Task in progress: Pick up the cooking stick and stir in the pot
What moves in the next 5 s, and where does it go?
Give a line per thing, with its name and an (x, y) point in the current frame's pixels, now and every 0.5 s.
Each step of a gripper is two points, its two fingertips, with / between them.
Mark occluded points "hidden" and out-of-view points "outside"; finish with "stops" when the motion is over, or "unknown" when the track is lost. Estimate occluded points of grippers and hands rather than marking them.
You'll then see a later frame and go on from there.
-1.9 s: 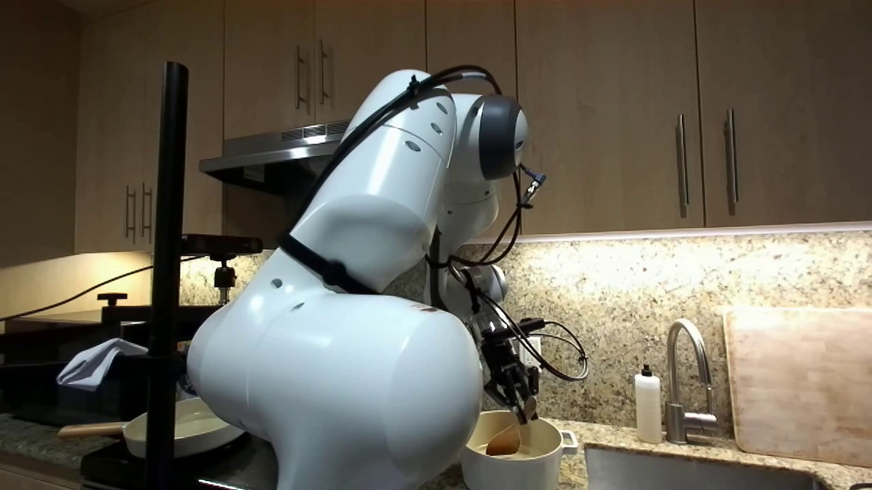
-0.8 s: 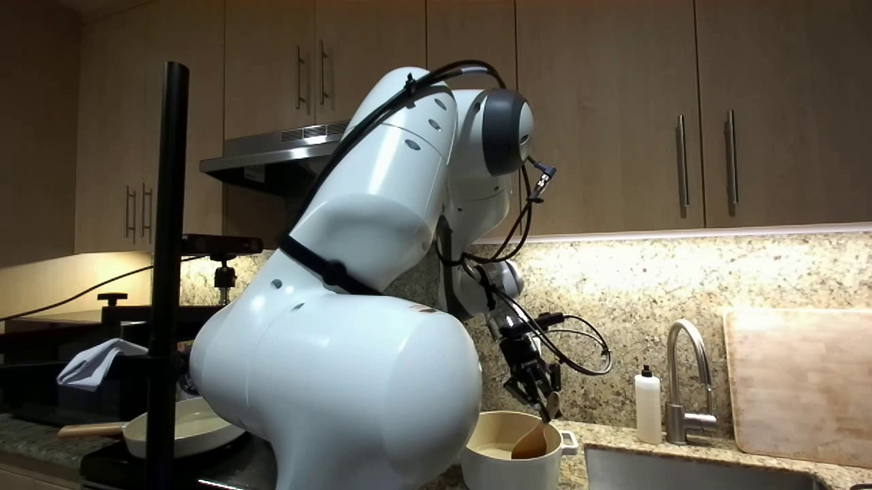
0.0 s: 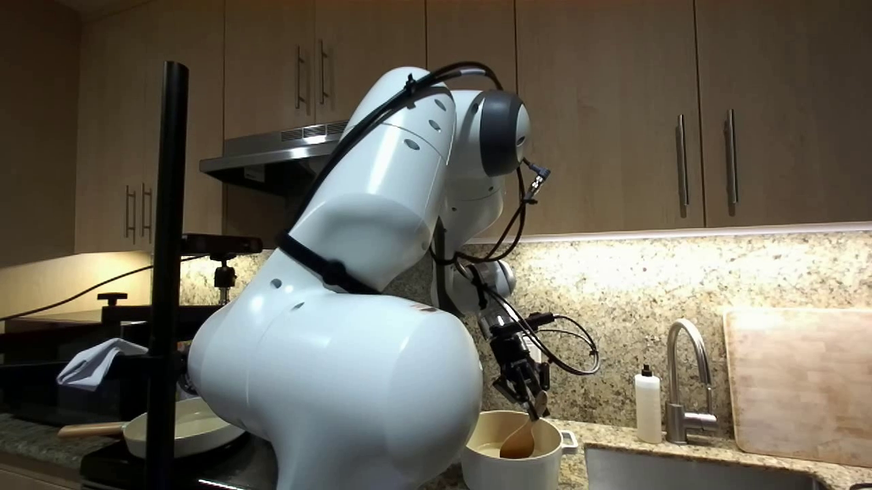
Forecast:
gripper: (547, 416)/(537, 420) (539, 423)/(530, 426) (559, 428)/(549, 432) (561, 433)/(551, 437) (544, 428)/(535, 433) (530, 417)/(521, 422) (552, 410)/(544, 415) (556, 415)/(548, 421) (548, 417)/(540, 423) (533, 415)/(524, 420) (543, 410)/(535, 415)

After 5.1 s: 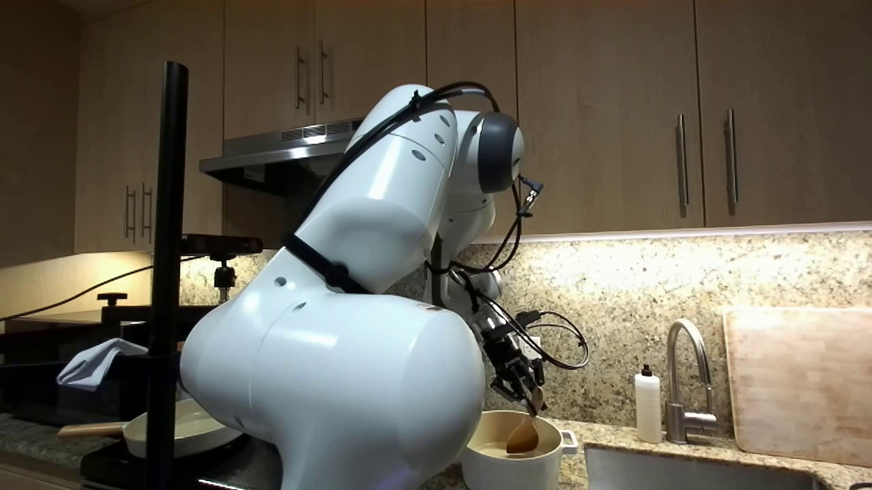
gripper: (544, 410)/(536, 415) (551, 410)/(543, 415) (535, 416)/(526, 420) (535, 424)/(525, 427) (547, 424)/(538, 428) (549, 423)/(540, 427) (544, 422)/(535, 426) (545, 424)/(536, 428) (546, 434)/(537, 438) (523, 428)/(515, 432) (535, 427)/(527, 431)

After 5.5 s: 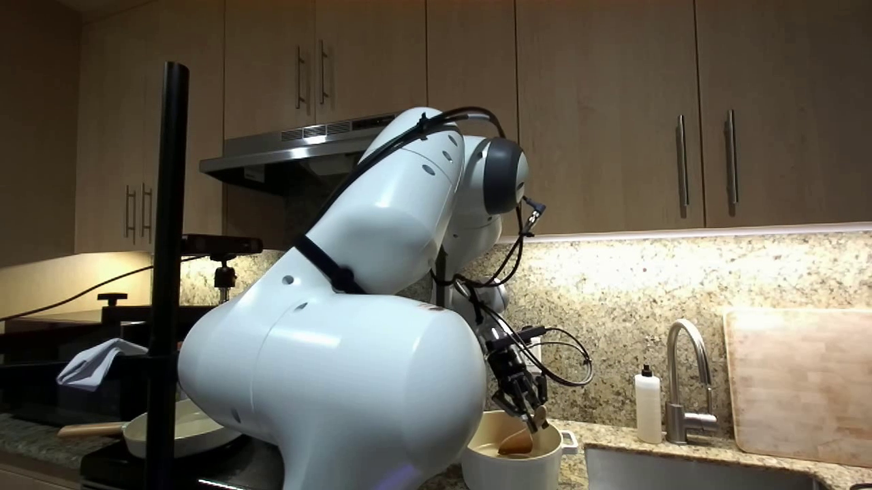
wooden spoon: (523, 436) (515, 435) (508, 435) (504, 435) (514, 438) (514, 440) (511, 439) (519, 436) (534, 437) (527, 439) (518, 437)
gripper: (546, 428)/(537, 432) (546, 429)/(537, 433) (526, 426)/(517, 430) (524, 422)/(515, 426) (541, 427)/(532, 432) (541, 429)/(532, 434) (531, 430)/(523, 435) (539, 426)/(531, 430) (554, 429)/(545, 434) (546, 431)/(537, 436) (532, 425)/(523, 430)

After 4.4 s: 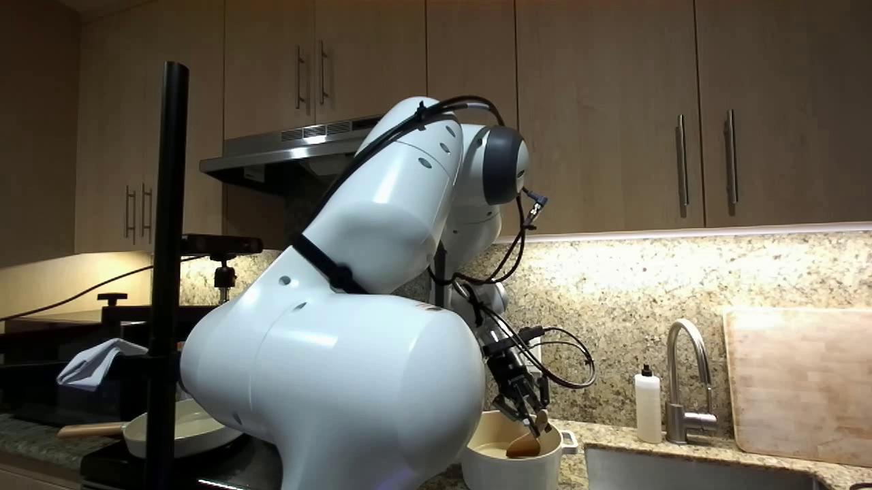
wooden spoon: (530, 440) (517, 437) (528, 437) (533, 439) (524, 442) (521, 438) (518, 436) (515, 438) (513, 440) (512, 439) (524, 439)
gripper: (549, 432)/(540, 436) (532, 427)/(523, 432) (545, 425)/(536, 430) (550, 429)/(540, 434) (538, 436)/(528, 441) (528, 429)/(519, 434) (541, 422)/(532, 427) (557, 427)/(548, 433) (548, 434)/(538, 439) (530, 428)/(522, 433) (545, 428)/(536, 433)

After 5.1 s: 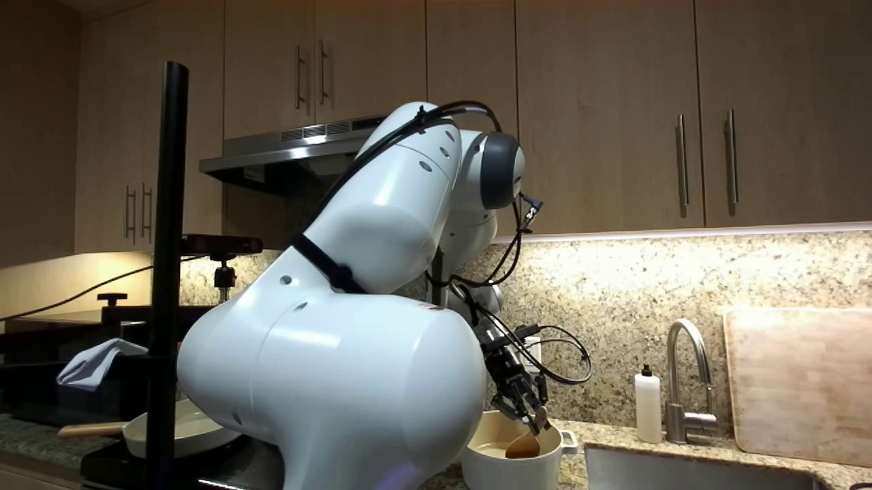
wooden spoon: (529, 440) (529, 443) (510, 441) (500, 437) (519, 436) (526, 437) (508, 437) (517, 435) (532, 436) (532, 438) (525, 437)
gripper: (549, 429)/(539, 434) (551, 438)/(542, 443) (531, 430)/(522, 435) (521, 424)/(512, 429) (541, 422)/(533, 427) (550, 426)/(541, 432) (529, 424)/(521, 429) (532, 425)/(523, 430) (557, 426)/(548, 431) (556, 428)/(547, 432) (542, 428)/(533, 433)

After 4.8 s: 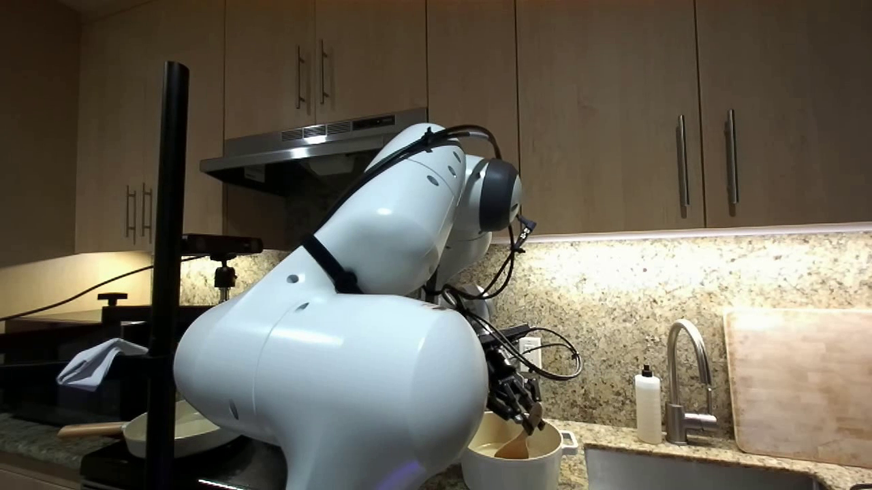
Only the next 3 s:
gripper: (543, 428)/(534, 432) (553, 425)/(544, 430) (565, 404)/(557, 409) (568, 415)/(560, 419) (557, 421)/(549, 425) (544, 416)/(535, 421) (550, 410)/(527, 423)

